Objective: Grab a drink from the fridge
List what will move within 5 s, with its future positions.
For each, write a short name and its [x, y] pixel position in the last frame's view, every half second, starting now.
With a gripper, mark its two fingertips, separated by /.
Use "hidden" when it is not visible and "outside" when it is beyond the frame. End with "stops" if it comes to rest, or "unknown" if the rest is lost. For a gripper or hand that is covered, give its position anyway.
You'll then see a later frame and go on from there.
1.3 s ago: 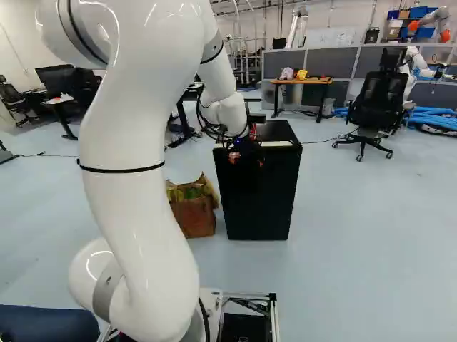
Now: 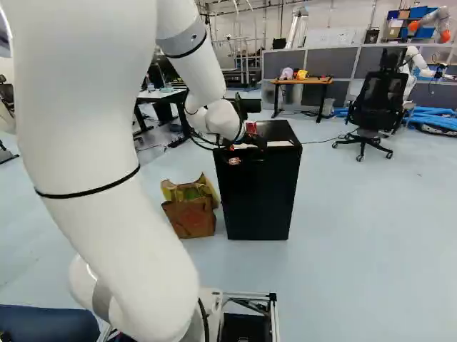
black robot gripper: [240, 143]/[265, 146] [241, 135]/[264, 138] [241, 128]/[263, 129] [242, 127]/[264, 128] [243, 128]/[264, 129] [245, 128]/[266, 130] [246, 127]/[267, 129] stops

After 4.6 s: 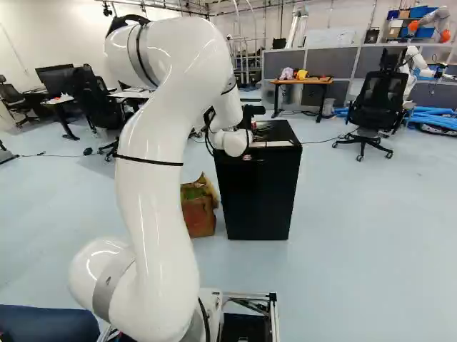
red soda can: [251, 131] [253, 131] [255, 130] [255, 127] [254, 122] [251, 121] [246, 123] [242, 126] [230, 133] [217, 145] [210, 158]
black robot gripper: [248, 126]/[271, 128] [250, 126]/[267, 128] [251, 126]/[263, 127] [251, 123]/[263, 124] [251, 117]/[263, 119] [248, 117]/[260, 118] [243, 119]/[255, 121] [238, 121]/[249, 123] [226, 130]/[239, 131] [213, 142]/[227, 143] [204, 154]/[219, 155]

